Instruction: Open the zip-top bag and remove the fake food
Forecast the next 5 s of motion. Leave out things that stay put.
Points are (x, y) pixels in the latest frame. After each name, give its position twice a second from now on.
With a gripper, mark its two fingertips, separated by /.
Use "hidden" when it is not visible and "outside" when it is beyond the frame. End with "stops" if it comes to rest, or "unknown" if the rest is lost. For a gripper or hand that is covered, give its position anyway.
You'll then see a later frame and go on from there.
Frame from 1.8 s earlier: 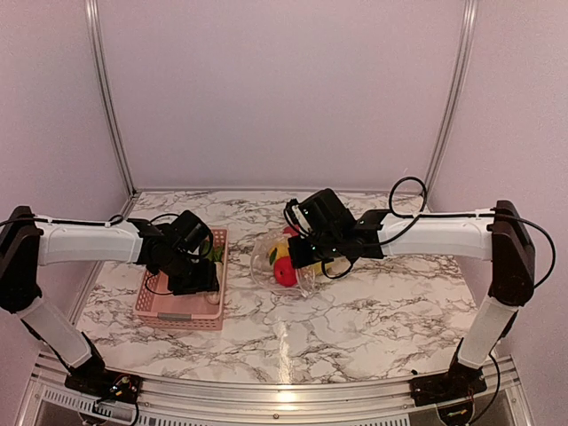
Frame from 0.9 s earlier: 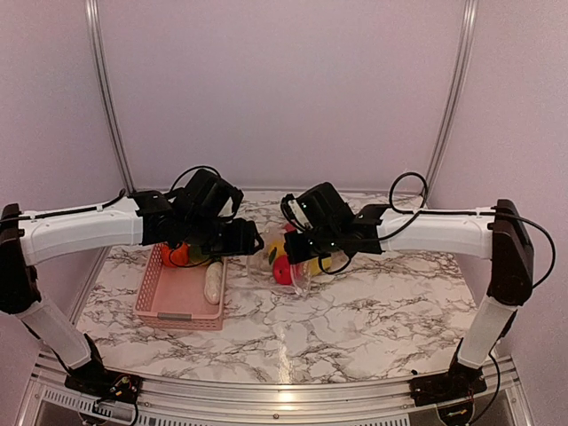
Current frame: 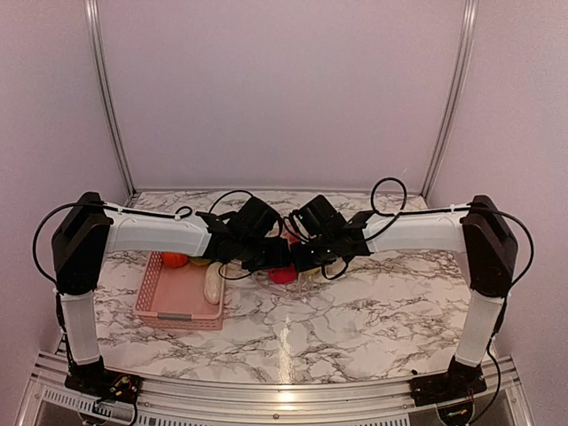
round red toy fruit: (282, 271) (280, 271) (278, 271) (278, 271) (277, 272) (276, 268) (272, 264) (249, 260) (225, 260) (210, 267) (195, 274)
robot's left gripper: (271, 262)/(291, 259) (265, 264)/(289, 261) (262, 265)/(288, 262) (263, 267)/(291, 264) (265, 271)/(291, 269) (266, 265)/(292, 263) (263, 260)/(289, 258) (247, 254)/(274, 252) (203, 254)/(229, 249) (179, 266)/(204, 259) (180, 274)/(204, 269)
robot's right gripper: (297, 260)/(297, 260) (297, 263)/(297, 263) (297, 268)/(297, 268) (298, 270)/(298, 270) (299, 271)/(299, 271) (299, 271)/(299, 271) (299, 271)/(299, 271) (297, 267)/(297, 267) (294, 260)/(294, 260) (288, 256)/(288, 256) (287, 255)/(287, 255)

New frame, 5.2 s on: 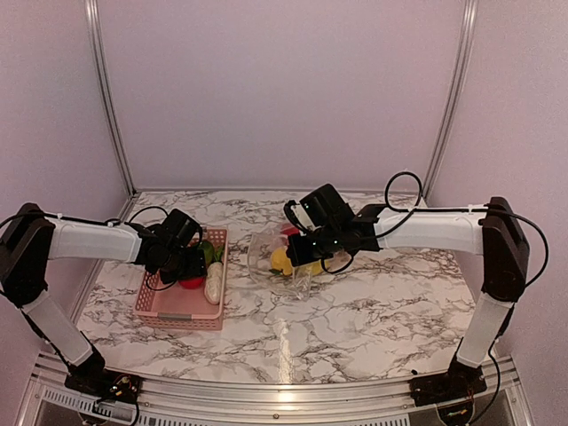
round red toy fruit: (191, 276) (191, 285) (188, 301) (186, 305) stops
robot's left gripper: (180, 274)/(204, 269) (178, 273)/(208, 267) (178, 263)/(209, 257) (198, 245)/(226, 240) (243, 259)/(263, 257) (273, 256)/(292, 255) (268, 255)/(289, 254) (267, 252)/(291, 251) (269, 252)/(296, 251) (273, 252)/(295, 251) (269, 252)/(291, 251)
robot's right gripper: (287, 255)/(287, 255) (287, 254)/(287, 254) (287, 255)/(287, 255) (288, 254)/(288, 254) (291, 251)/(291, 251) (296, 250)/(296, 250) (300, 255)/(300, 255) (300, 257)/(300, 257) stops

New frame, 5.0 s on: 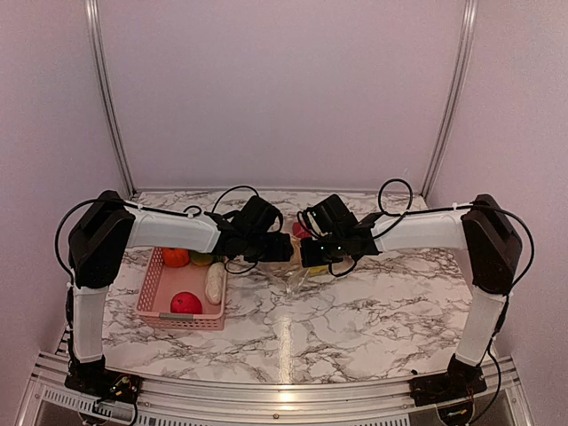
round yellow toy fruit with leaf: (288, 250) (287, 251) (274, 249) (256, 243) (231, 243) (194, 253) (193, 267) (193, 272) (193, 273) (191, 274) (187, 274)
robot's left gripper: (268, 253)/(291, 251) (269, 255)/(293, 253) (269, 260)/(291, 259) (256, 253)/(279, 251) (208, 245)/(232, 238) (179, 262)/(202, 254) (180, 275)/(203, 268) (181, 278)/(207, 271) (179, 278)/(209, 270) (176, 266)/(208, 258) (197, 247)/(227, 239)
robot's right gripper: (304, 257)/(304, 257) (304, 257)/(304, 257) (303, 257)/(303, 257) (303, 257)/(303, 257) (301, 252)/(301, 252) (300, 247)/(300, 247) (301, 246)/(301, 246) (301, 246)/(301, 246) (300, 246)/(300, 246) (300, 246)/(300, 246) (296, 243)/(296, 243)

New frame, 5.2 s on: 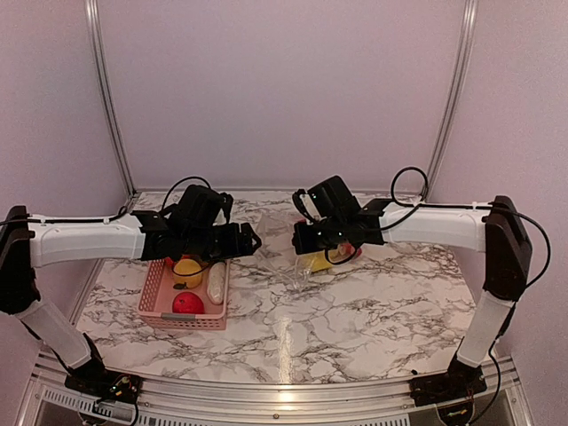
yellow toy pear: (318, 260) (319, 260) (316, 265) (317, 268) (317, 268) (318, 268) (315, 268) (308, 265) (307, 263) stops
robot's left gripper: (234, 249)/(260, 243) (274, 248)/(287, 244) (285, 255)/(297, 251) (288, 262)/(302, 257) (289, 263)/(304, 259) (290, 265)/(306, 261) (292, 263)/(309, 259) (286, 265)/(311, 261) (283, 261)/(309, 256) stops
robot's right gripper: (293, 242)/(293, 242) (287, 236)/(287, 236) (284, 232)/(285, 232) (303, 222)/(315, 221) (327, 232)/(329, 232) (322, 249)/(323, 249) (324, 257)/(325, 257) (320, 262)/(328, 262) (318, 267)/(329, 266) (322, 233)/(331, 233) (312, 245)/(319, 245)

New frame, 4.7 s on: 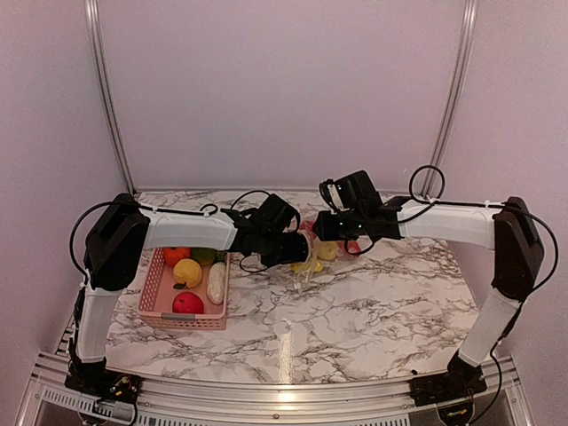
clear zip-top bag: (313, 249) (312, 250) (310, 249) (310, 247) (310, 246) (308, 248) (305, 251) (304, 256) (304, 255) (306, 252) (307, 250)
yellow toy pear: (306, 262) (303, 261) (298, 255) (301, 253) (301, 252) (297, 257) (292, 263) (291, 264) (285, 257) stops
red toy pepper: (310, 233) (307, 233) (302, 233) (303, 230) (304, 227) (299, 230) (295, 235) (295, 237) (294, 234) (297, 232) (300, 230)
pale yellow toy food: (326, 248) hidden (318, 245) (318, 242) (318, 241) (316, 243) (314, 248) (315, 251) (314, 249) (315, 246) (316, 244)
robot's left gripper: (284, 259)/(310, 254) (282, 262)/(307, 258) (275, 258)/(303, 256) (275, 250)/(303, 248) (282, 247)/(301, 246) (277, 253)/(296, 251) (275, 262)/(293, 261) (277, 268)/(295, 265) (274, 270)/(294, 268) (270, 253)/(297, 249) (269, 254)/(295, 251)
robot's right gripper: (314, 229)/(322, 229) (312, 253)/(319, 252) (312, 260)/(319, 260) (315, 265)/(322, 264) (316, 266)/(323, 266) (322, 258)/(329, 258) (322, 246)/(330, 246) (297, 238)/(303, 238) (297, 256)/(303, 255) (305, 256)/(310, 256) (308, 260)/(313, 259)

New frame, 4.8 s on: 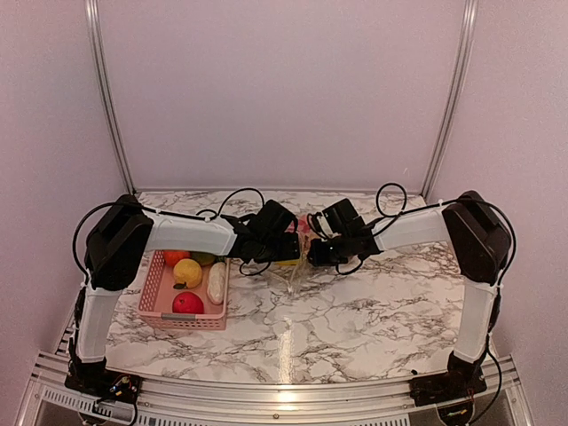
clear zip-top bag: (307, 250) (307, 249) (307, 249) (305, 250) (304, 251) (302, 252) (300, 253) (296, 255) stops
yellow toy pear: (287, 254) (287, 252) (281, 255) (283, 253) (276, 258) (272, 263) (268, 264) (242, 268) (192, 275) (176, 282) (170, 293)
robot's left gripper: (272, 251)/(297, 248) (272, 249)/(294, 247) (270, 252)/(290, 251) (270, 249)/(291, 247) (264, 252)/(285, 251) (258, 259)/(279, 258) (254, 257)/(276, 256) (226, 261)/(249, 261) (178, 270)/(201, 266) (160, 281)/(181, 274) (154, 280)/(182, 272)
robot's right gripper: (308, 259)/(313, 259) (309, 260)/(314, 260) (311, 261)/(316, 261) (312, 263)/(317, 263) (312, 263)/(317, 263) (313, 263)/(318, 263) (313, 263)/(318, 263) (313, 263)/(318, 263) (314, 261)/(318, 261) (314, 248)/(319, 248) (314, 239)/(320, 239)

